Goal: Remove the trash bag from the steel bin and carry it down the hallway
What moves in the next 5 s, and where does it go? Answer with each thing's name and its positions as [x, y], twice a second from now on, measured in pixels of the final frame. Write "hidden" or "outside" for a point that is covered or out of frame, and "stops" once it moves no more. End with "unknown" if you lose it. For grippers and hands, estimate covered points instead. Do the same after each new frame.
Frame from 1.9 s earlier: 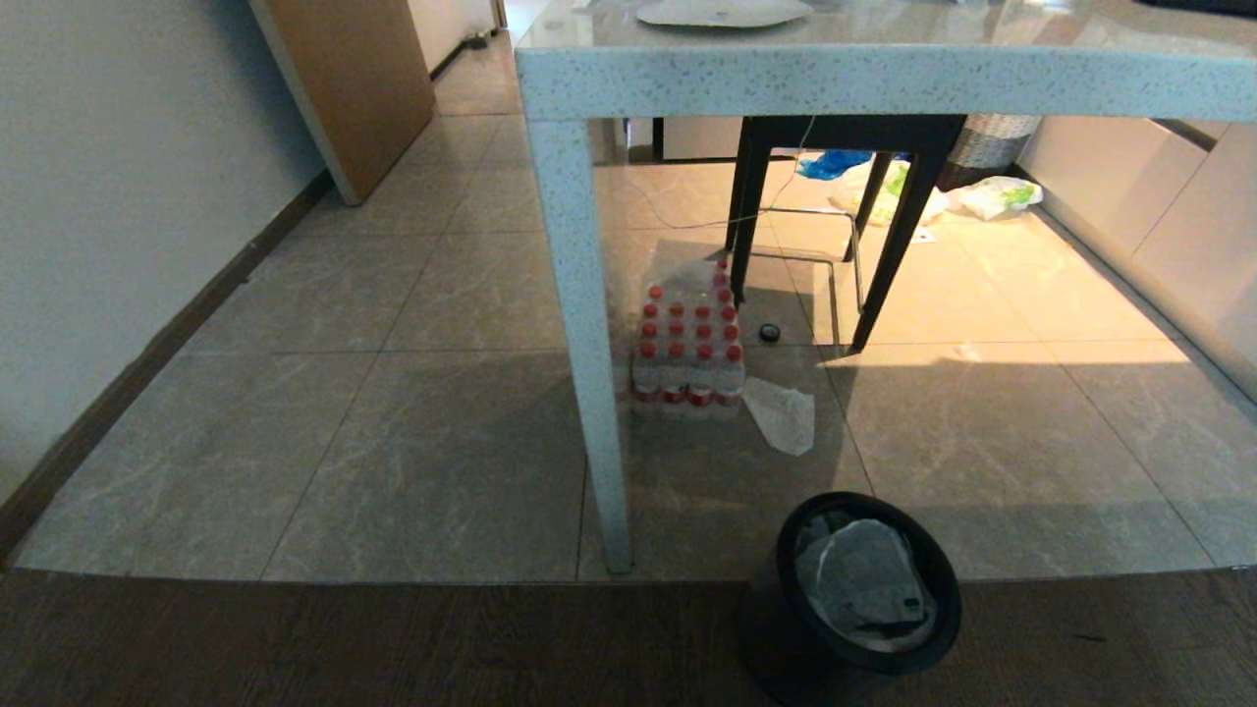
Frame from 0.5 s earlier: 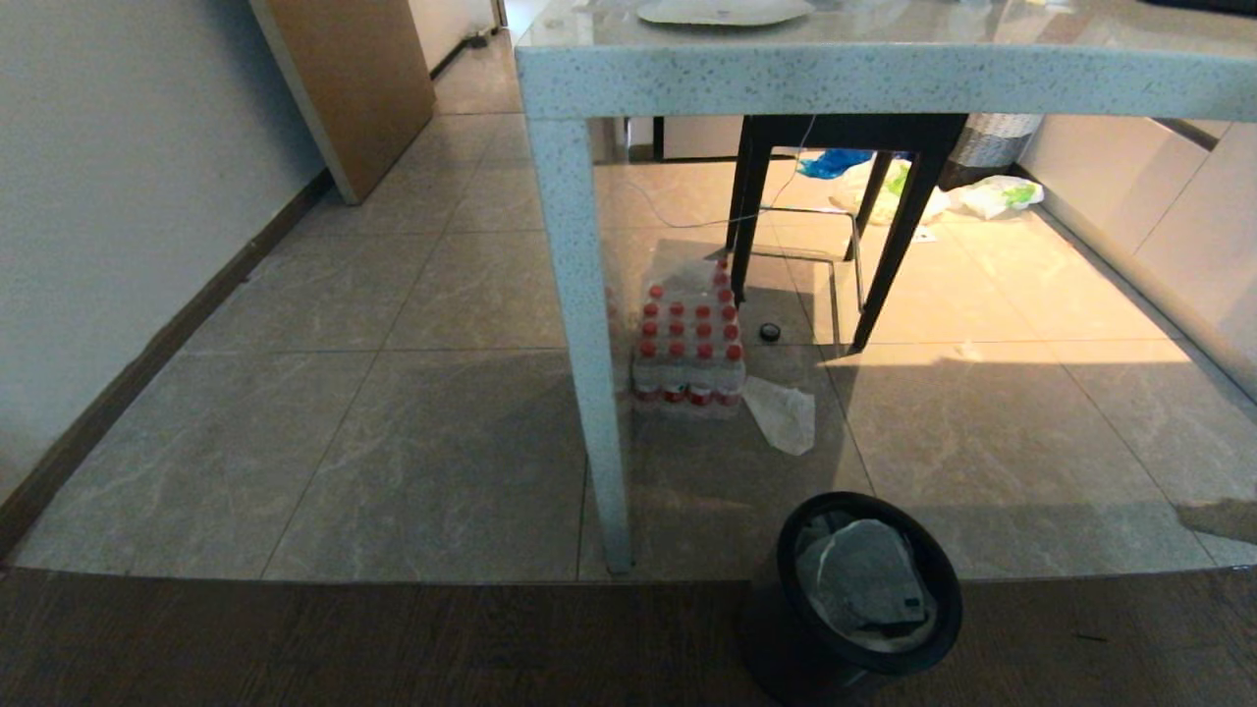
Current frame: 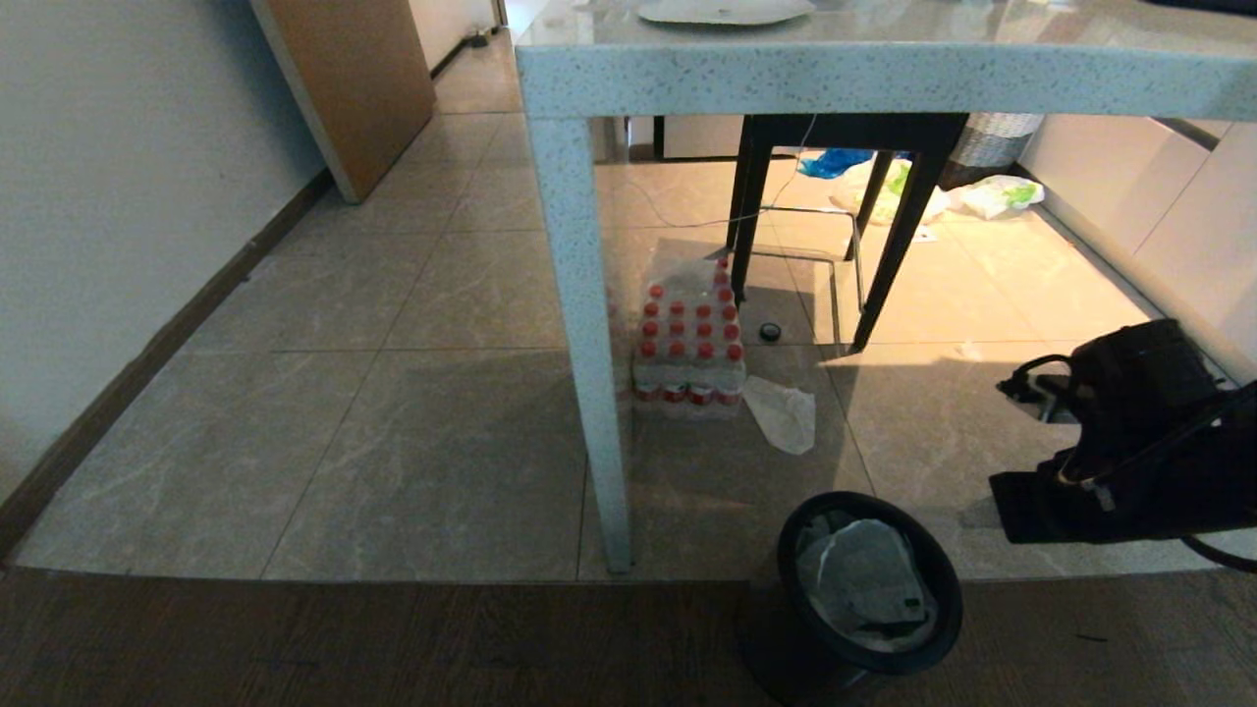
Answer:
steel bin sleeve with black rim: [854, 595] [854, 595] [854, 595] [854, 595] [856, 597] [873, 595] [892, 594] [927, 593] [994, 591] [1097, 578] [1119, 566]
dark inner bin with base: [848, 605] [848, 605] [848, 605] [848, 605] [850, 607] [857, 609] [862, 613] [869, 617] [873, 615] [863, 617] [862, 617]
white plastic trash bag: [866, 583] [866, 583] [866, 583] [866, 583] [868, 585] [878, 581] [884, 583] [895, 585] [910, 587] [889, 596] [890, 607]
robot's right gripper: [1001, 510] [954, 550] [946, 564] [936, 539] [942, 567] [968, 555] [988, 536] [1046, 518] [1169, 515] outside outside

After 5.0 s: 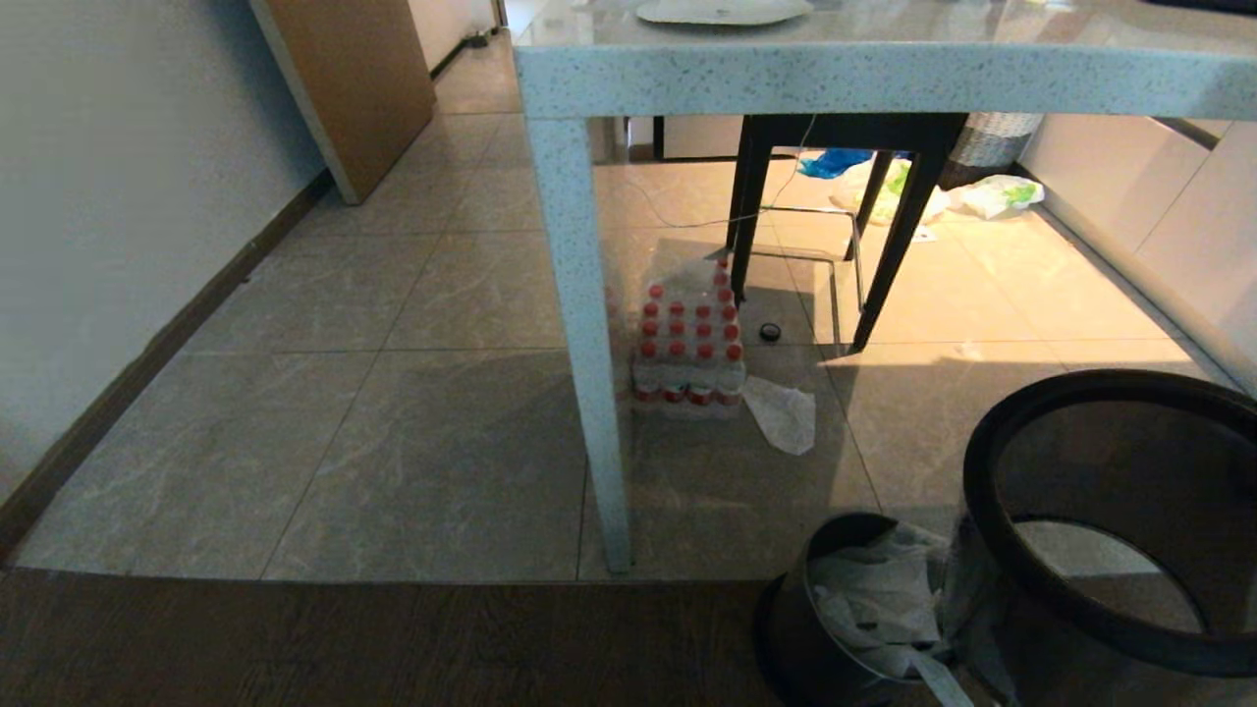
steel bin sleeve with black rim: [1119, 566] [1148, 548] [1169, 545] [1171, 549] [1171, 531] [1137, 519] [1099, 509] [1056, 509] [1021, 509] [1009, 514] [1012, 521]
robot's right gripper: outside outside outside outside outside outside [1226, 442] [1163, 454] [1114, 467] [1109, 488] [1149, 480]

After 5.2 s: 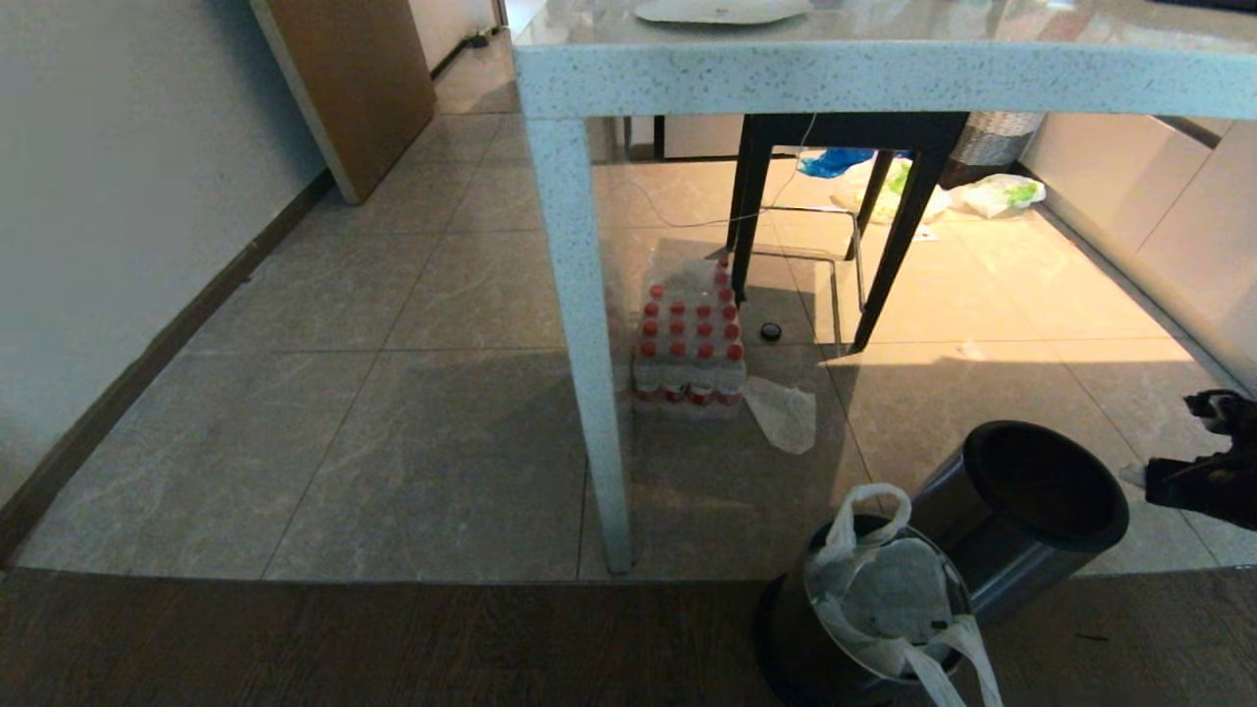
robot's right gripper: [1169, 480] [1105, 487] [1052, 579] [1041, 644] [1004, 631] [1031, 654] [1018, 655] [965, 627] [976, 645] [983, 640] [974, 633]

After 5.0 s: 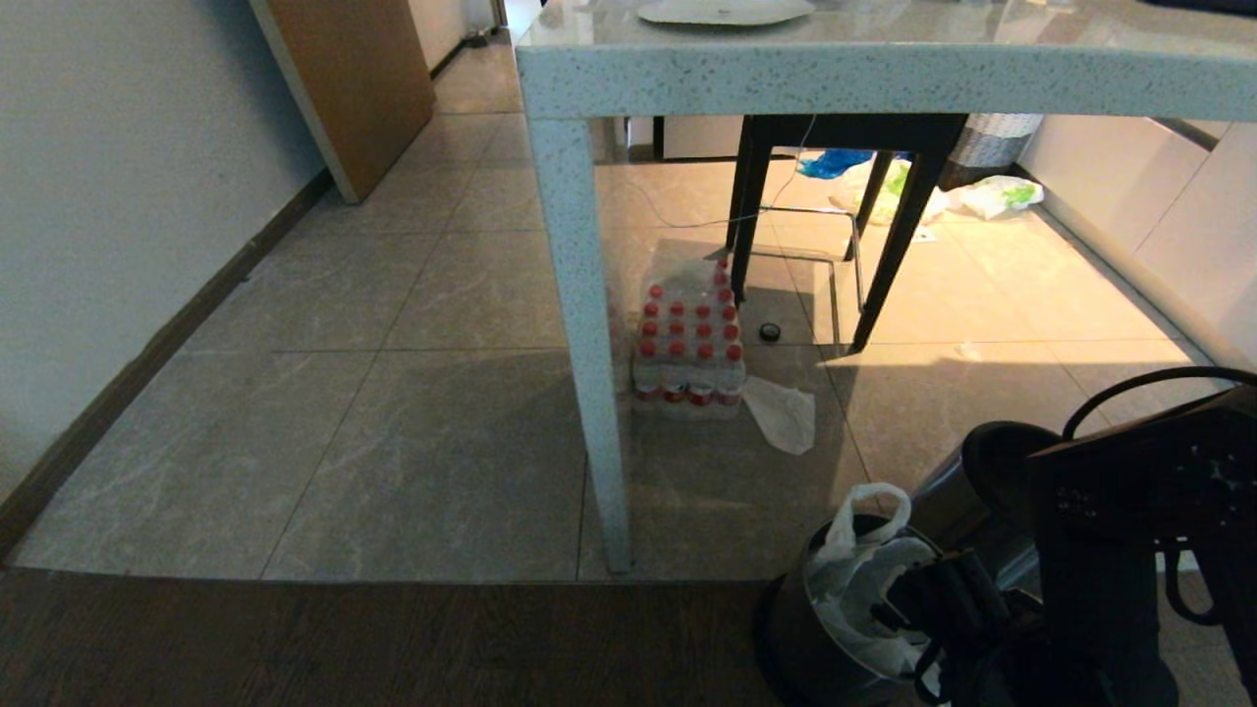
robot's right gripper: [974, 633] [967, 631] [969, 627] [987, 590] [1021, 633] [984, 671] [942, 693] [937, 702] [923, 693] [932, 681] [941, 658]

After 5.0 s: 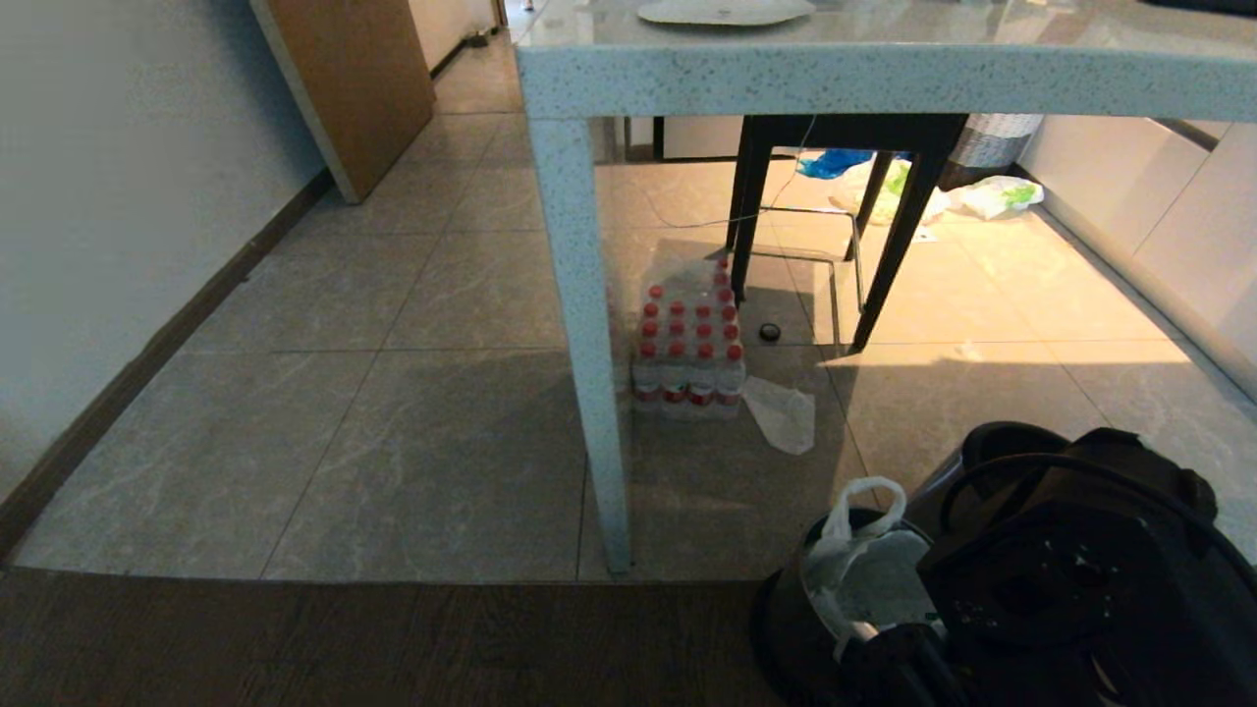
robot's right gripper: [941, 658] [944, 647] [950, 646] [928, 642] [914, 643] [925, 666] [912, 669] stops

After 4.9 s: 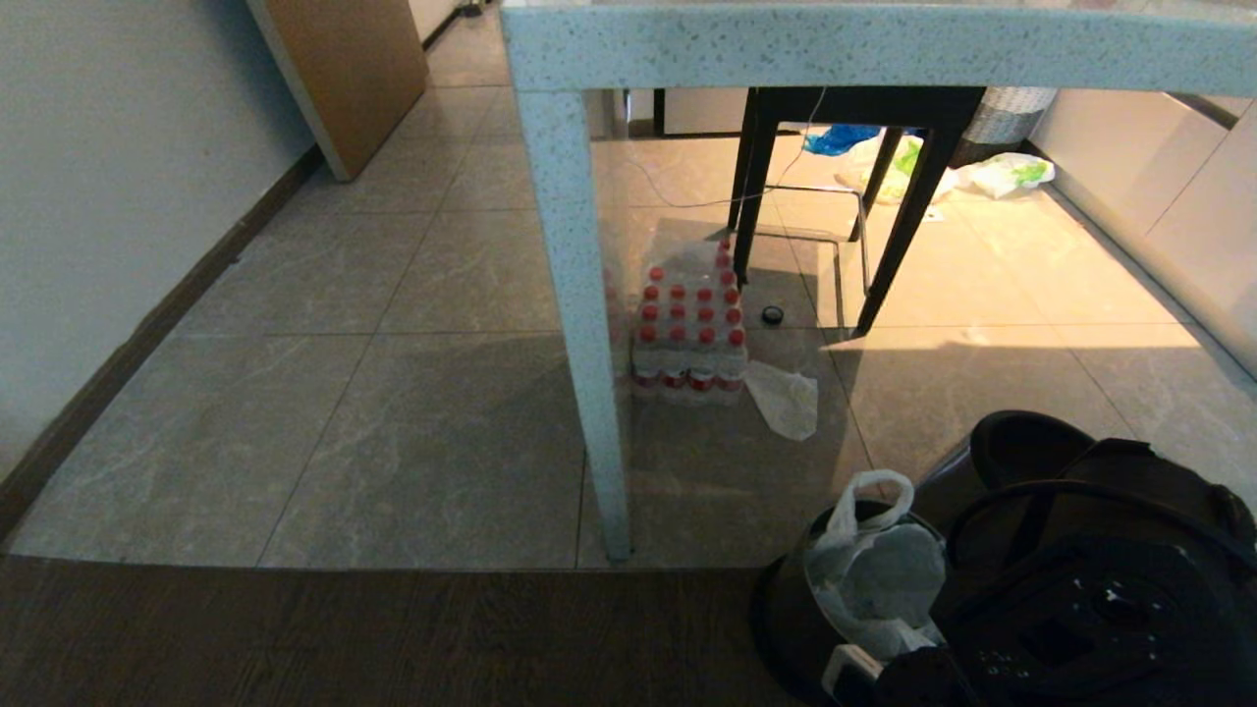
dark inner bin with base: [858, 603] [860, 599] [861, 596] [862, 593] [862, 593] [862, 592] [857, 580] [853, 565] stops
white plastic trash bag: [890, 581] [892, 579] [894, 577] [896, 575] [896, 575] [895, 572] [888, 555] [882, 538] stops
robot's right gripper: [915, 673] [915, 673] [916, 673] [926, 676] [954, 668] [949, 663] [963, 643] [949, 602] [962, 589] [944, 563] [938, 538]

